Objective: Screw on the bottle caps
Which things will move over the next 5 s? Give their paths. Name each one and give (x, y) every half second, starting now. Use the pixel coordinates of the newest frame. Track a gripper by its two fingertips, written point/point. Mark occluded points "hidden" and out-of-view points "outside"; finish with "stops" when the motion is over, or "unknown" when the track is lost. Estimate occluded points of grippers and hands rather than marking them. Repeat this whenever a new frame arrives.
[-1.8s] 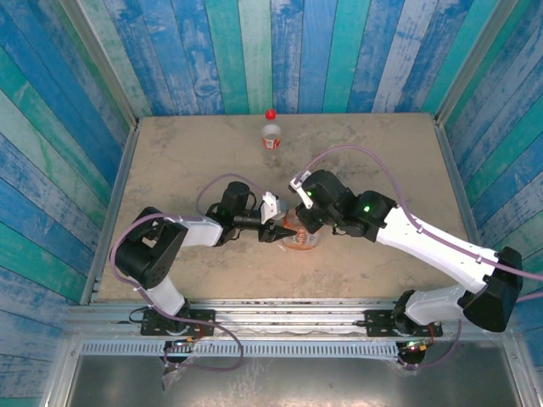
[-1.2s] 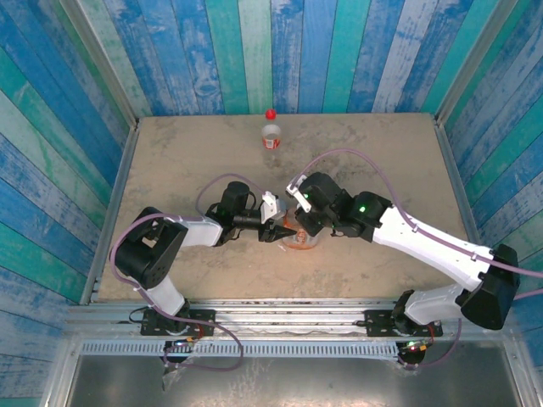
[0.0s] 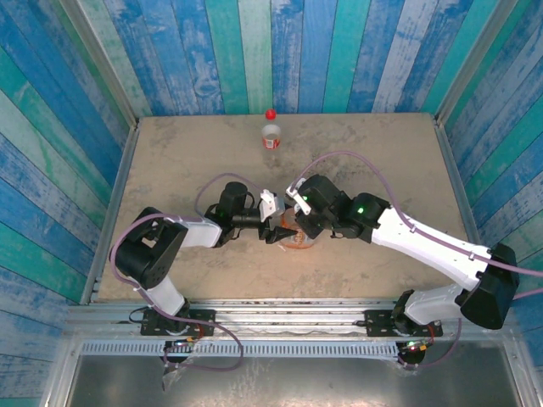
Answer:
white bottle cap: (300, 207) (299, 207) (299, 207) (299, 209) (299, 206) (300, 205) (300, 204) (300, 202) (300, 196) (301, 189) (300, 190)
robot's left gripper: (293, 209)/(296, 232) (295, 211)/(297, 230) (296, 214)/(297, 230) (295, 214)/(297, 229) (295, 213)/(297, 228) (295, 211)/(297, 226) (295, 211)/(297, 226) (296, 211)/(297, 226) (294, 211)/(296, 225) (294, 204)/(296, 217) (288, 207)/(291, 221)
robot's right gripper: (298, 216)/(305, 210) (297, 217)/(305, 210) (296, 218)/(305, 209) (298, 227)/(312, 211) (301, 204)/(316, 196) (299, 201)/(305, 199) (301, 200)/(304, 199) (303, 204)/(311, 202) (305, 187)/(320, 178) (303, 190)/(314, 171) (306, 200)/(307, 178)

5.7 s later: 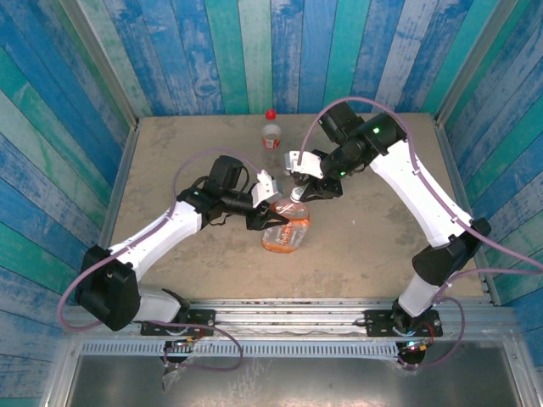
white bottle cap: (297, 193) (297, 193) (297, 194) (294, 195) (292, 193) (289, 189) (287, 188) (288, 190) (289, 193) (289, 200) (288, 200)
robot's left gripper: (286, 207)/(288, 221) (286, 207)/(288, 221) (285, 207)/(287, 221) (283, 207)/(285, 222) (281, 205)/(284, 220) (277, 201)/(282, 215) (276, 198)/(282, 212) (279, 191)/(284, 206) (278, 202)/(281, 218) (277, 209)/(279, 225) (276, 207)/(279, 224)
robot's right gripper: (301, 200)/(299, 186) (298, 202)/(297, 190) (298, 201)/(296, 191) (295, 200)/(294, 191) (293, 199)/(293, 191) (286, 194)/(292, 187) (283, 192)/(291, 188) (282, 198)/(299, 187) (305, 210)/(310, 187) (292, 205)/(290, 188) (290, 209)/(287, 197)

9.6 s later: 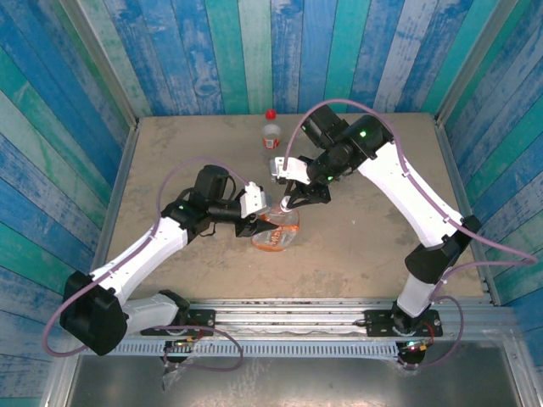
clear bottle with orange label: (277, 227) (275, 227) (272, 225) (268, 222) (264, 227) (264, 228) (265, 229) (270, 225) (274, 223) (276, 220) (283, 215)
white bottle cap: (287, 203) (286, 202) (284, 199) (282, 195) (281, 202) (282, 203) (283, 204) (287, 202) (289, 201) (290, 198) (291, 190)
robot's left gripper: (276, 209)/(278, 226) (275, 210)/(277, 226) (269, 206)/(274, 221) (266, 202)/(272, 216) (263, 209)/(269, 224) (264, 210)/(269, 226) (265, 211)/(270, 226) (271, 206)/(276, 222) (272, 205)/(277, 221) (275, 202)/(280, 218) (279, 197)/(285, 213)
robot's right gripper: (288, 206)/(287, 197) (287, 207)/(287, 198) (283, 201)/(286, 194) (279, 194)/(286, 191) (277, 202)/(285, 201) (279, 205)/(287, 203) (280, 205)/(288, 203) (279, 204)/(289, 200) (277, 200)/(295, 193) (275, 189)/(297, 181) (290, 183)/(312, 167)

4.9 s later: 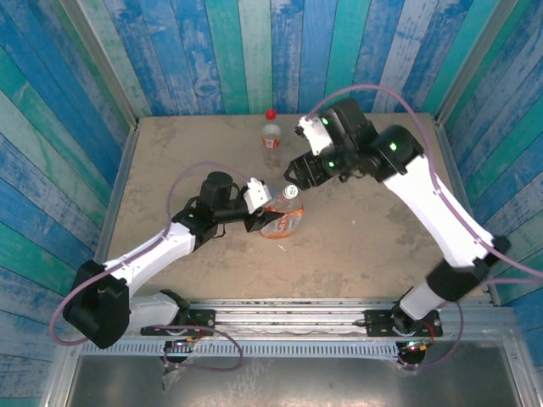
white bottle cap: (291, 191) (292, 187) (292, 187) (292, 187) (292, 187) (292, 187) (295, 183) (298, 189) (297, 197) (294, 202) (294, 202)
robot's left gripper: (278, 198)/(284, 214) (281, 196)/(286, 211) (281, 196)/(287, 212) (281, 196)/(287, 212) (281, 196)/(287, 212) (281, 197)/(287, 212) (282, 200)/(288, 215) (284, 208)/(290, 223) stops
robot's right gripper: (286, 176)/(309, 163) (292, 193)/(304, 176) (288, 192)/(299, 175) (286, 194)/(297, 179) (286, 194)/(294, 182) (288, 191)/(293, 183) (290, 188)/(296, 180) (295, 191)/(302, 185) (290, 196)/(297, 191) (291, 201)/(298, 196) (289, 203)/(296, 199)

